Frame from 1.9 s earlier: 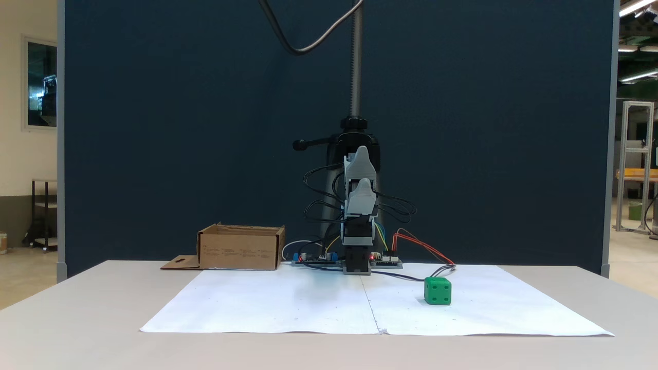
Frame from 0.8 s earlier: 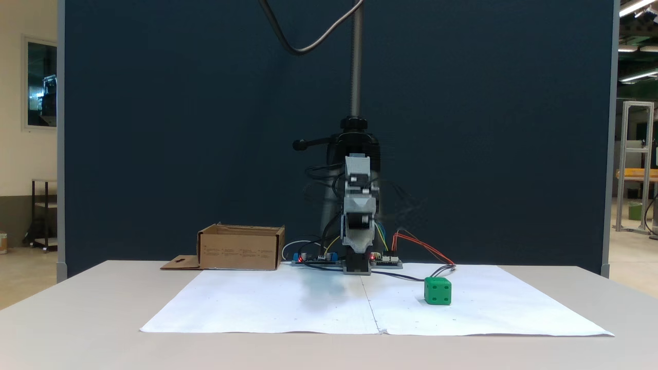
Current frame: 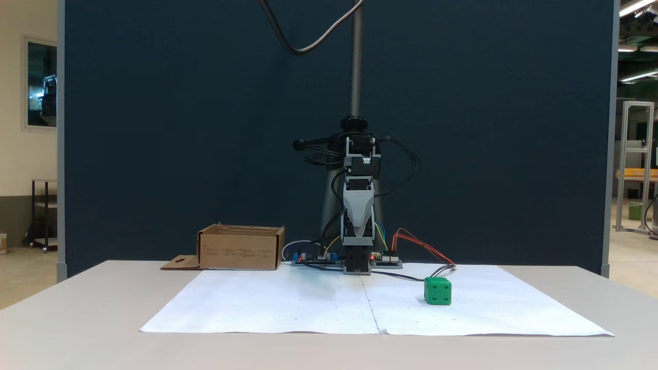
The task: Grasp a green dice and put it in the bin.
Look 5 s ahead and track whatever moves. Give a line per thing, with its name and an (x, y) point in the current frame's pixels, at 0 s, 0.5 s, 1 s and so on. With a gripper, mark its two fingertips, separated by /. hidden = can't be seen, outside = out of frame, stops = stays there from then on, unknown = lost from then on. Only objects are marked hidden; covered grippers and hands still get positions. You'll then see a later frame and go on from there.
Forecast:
grey robot gripper: (360, 228)/(360, 232) (365, 220)/(366, 227) (394, 223)/(391, 227) (433, 232)/(425, 235) (442, 217)/(434, 226) (448, 226)/(439, 234) (449, 249)/(439, 250) (448, 258)/(436, 257) (447, 260)/(436, 258) (444, 272)/(434, 269) (441, 285)/(432, 281)

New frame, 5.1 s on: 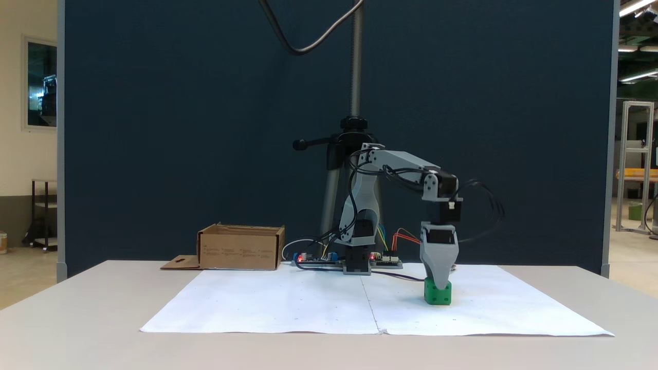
green dice: (438, 291) (438, 291) (438, 291) (437, 291) (436, 290) (436, 248) (432, 222) (374, 212) (282, 209) (246, 207) (246, 207)
grey robot gripper: (441, 288)/(432, 284) (440, 298)/(432, 293) (437, 303)/(432, 295) (436, 304)/(431, 296) (434, 302)/(430, 295) (435, 259)/(430, 257) (431, 232)/(425, 233) (367, 221)/(372, 223) (266, 215)/(288, 219) (228, 212)/(256, 216) (230, 212)/(257, 216)

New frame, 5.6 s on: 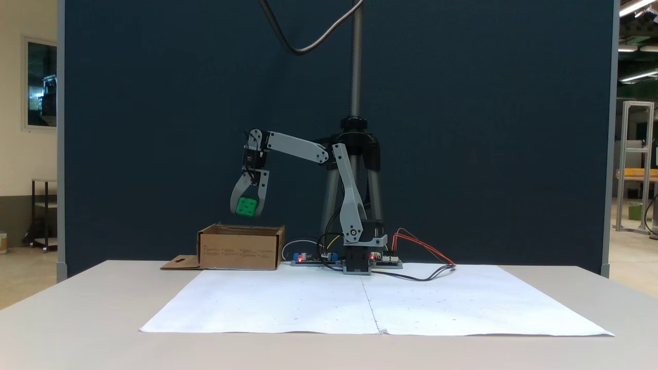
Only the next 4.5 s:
grey robot gripper: (232, 213)/(258, 215) (224, 210)/(257, 217) (220, 186)/(252, 200) (253, 172)/(280, 193) (331, 168)/(341, 196) (352, 181)/(357, 212) (359, 196)/(361, 231) (364, 208)/(363, 239) (361, 255)/(361, 264) (360, 191)/(361, 235)

